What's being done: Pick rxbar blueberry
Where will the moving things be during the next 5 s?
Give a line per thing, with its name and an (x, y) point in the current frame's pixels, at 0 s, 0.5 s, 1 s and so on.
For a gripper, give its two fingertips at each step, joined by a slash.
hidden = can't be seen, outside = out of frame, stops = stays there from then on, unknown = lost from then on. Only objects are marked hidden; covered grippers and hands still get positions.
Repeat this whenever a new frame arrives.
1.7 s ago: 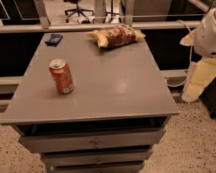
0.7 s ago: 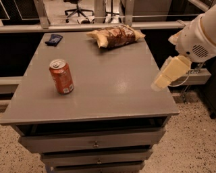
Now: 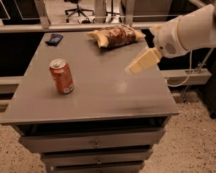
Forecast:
robot gripper: (128, 72)/(127, 69) (121, 65)/(120, 62) (113, 62)/(113, 59) (105, 58)/(105, 55) (98, 48)/(98, 44) (89, 44)/(89, 40) (81, 41)/(81, 38) (73, 39)/(73, 36) (65, 39)/(65, 35) (59, 43)/(59, 40) (56, 45)/(57, 42)

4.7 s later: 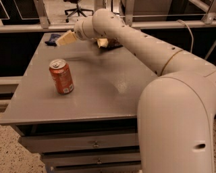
blue rxbar blueberry bar: (54, 40) (54, 40) (54, 40) (54, 40) (54, 40) (54, 40) (54, 40) (49, 40) (49, 39) (60, 37) (71, 34)
robot gripper: (57, 44)/(57, 41) (56, 45)/(56, 42) (55, 47)/(55, 44) (53, 47)/(53, 44) (49, 48)/(50, 45) (47, 48)/(47, 45) (44, 48)/(45, 45) (45, 45)/(47, 42) (49, 42)/(50, 40) (60, 36)/(61, 34) (71, 30)/(72, 29)

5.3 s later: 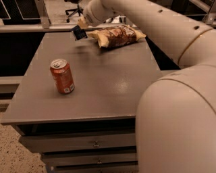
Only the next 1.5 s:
blue rxbar blueberry bar: (79, 33) (86, 33) (92, 33) (97, 33)
robot gripper: (79, 27)/(80, 25) (88, 26)/(89, 24) (97, 26)/(98, 23) (103, 26)/(104, 23)

